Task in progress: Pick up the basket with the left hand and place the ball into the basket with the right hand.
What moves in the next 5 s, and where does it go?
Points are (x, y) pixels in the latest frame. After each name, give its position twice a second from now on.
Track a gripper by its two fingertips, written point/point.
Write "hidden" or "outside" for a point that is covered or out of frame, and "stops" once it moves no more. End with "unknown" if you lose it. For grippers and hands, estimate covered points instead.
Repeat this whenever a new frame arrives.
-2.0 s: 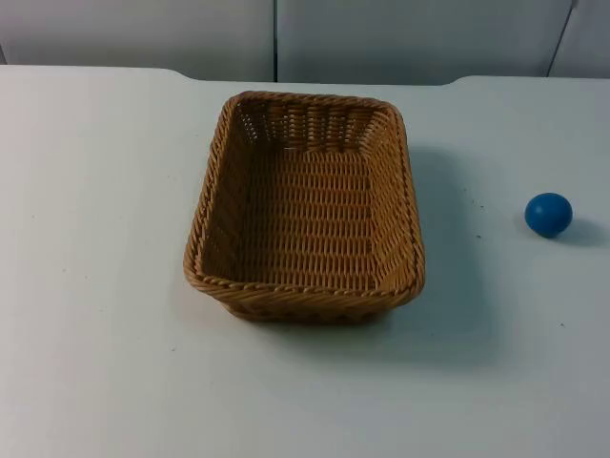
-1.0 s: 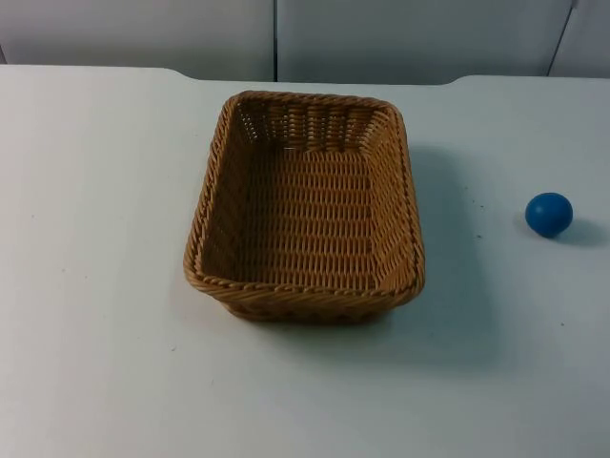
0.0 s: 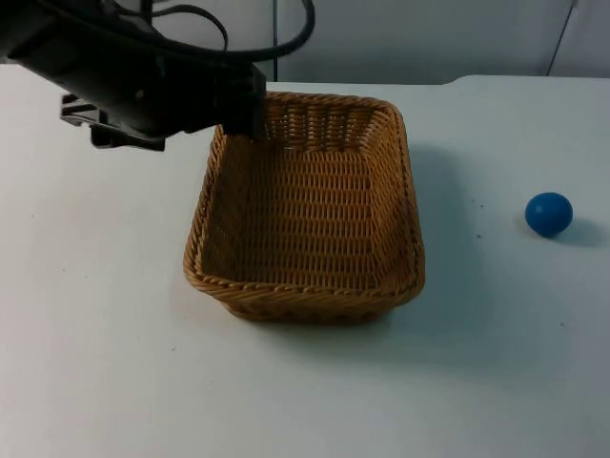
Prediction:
brown wicker basket: (306, 207) (306, 207) (306, 207) (307, 211) (309, 221) (321, 205) (321, 143) (310, 112) (298, 102) stops
left gripper: (161, 150)/(256, 139) (176, 171)/(267, 163) (190, 192)/(277, 187) (208, 207)/(274, 205) (232, 214)/(251, 216) (237, 204)/(255, 205) (228, 153)/(247, 150) (213, 118)/(233, 115) (201, 105)/(220, 102) stops

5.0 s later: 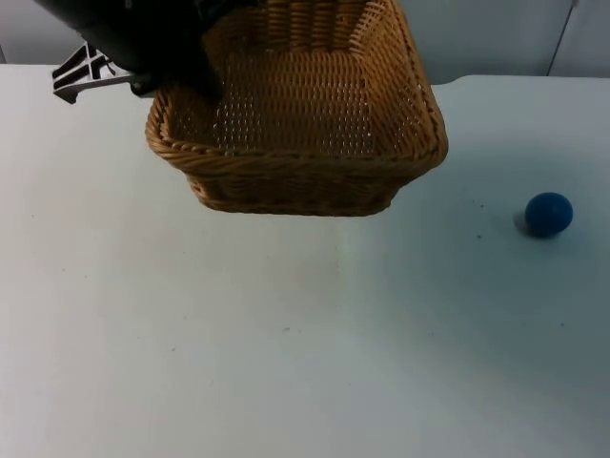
brown wicker basket: (295, 100) (292, 102) (291, 100) (288, 97) (287, 104) (287, 107) (286, 108) stops
blue ball: (549, 215) (549, 215) (549, 215) (549, 215) (549, 215) (549, 215) (549, 215) (549, 215) (548, 214) (552, 205) (561, 119)
right gripper: outside outside outside outside (523, 141)/(608, 143) (513, 181)/(608, 183) (505, 208)/(605, 210) (501, 220)/(600, 222) (514, 220)/(581, 222) (527, 210)/(574, 213) (534, 122)/(584, 126)

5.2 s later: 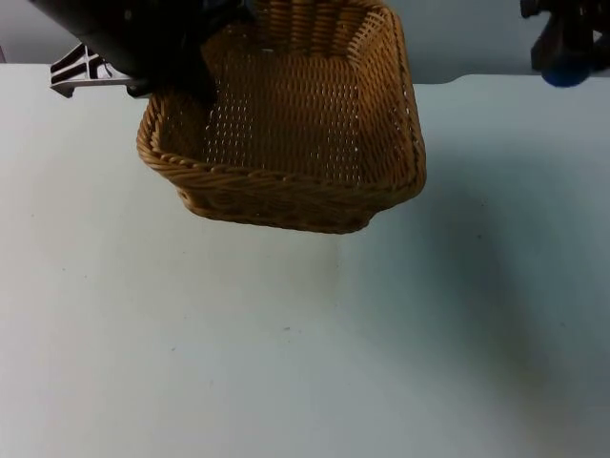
brown wicker basket: (283, 112) (283, 111) (283, 107) (282, 104) (280, 106) (280, 106) (281, 114) (282, 120) (282, 120) (281, 122) (279, 124)
blue ball: (565, 64) hidden hidden (329, 60) (345, 135) (351, 151) (350, 160) (350, 167) (350, 166) (349, 169) (347, 174)
left gripper: (194, 104)/(213, 102) (194, 103)/(213, 101) (193, 100)/(213, 98) (193, 97)/(212, 95) (192, 97)/(211, 95) (192, 97)/(211, 95) (193, 106)/(212, 104) (194, 114)/(213, 112) stops
right gripper: (537, 67)/(589, 71) outside outside (300, 71)/(349, 69) (279, 105)/(381, 73) (276, 106)/(379, 76) outside outside outside outside outside

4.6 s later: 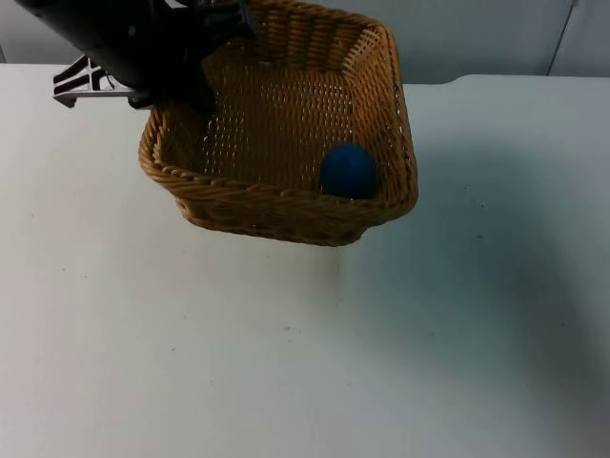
brown wicker basket: (280, 123) (279, 125) (278, 125) (283, 196) stops
blue ball: (348, 172) (347, 174) (346, 175) (345, 230) (340, 212) (335, 195) (333, 191) stops
left gripper: (193, 115)/(213, 114) (193, 117)/(212, 115) (193, 116)/(212, 114) (197, 198)/(216, 197) (197, 198)/(216, 196) (196, 198)/(215, 196) (164, 221)/(246, 200) (150, 208)/(247, 194) (97, 103)/(206, 115) outside outside

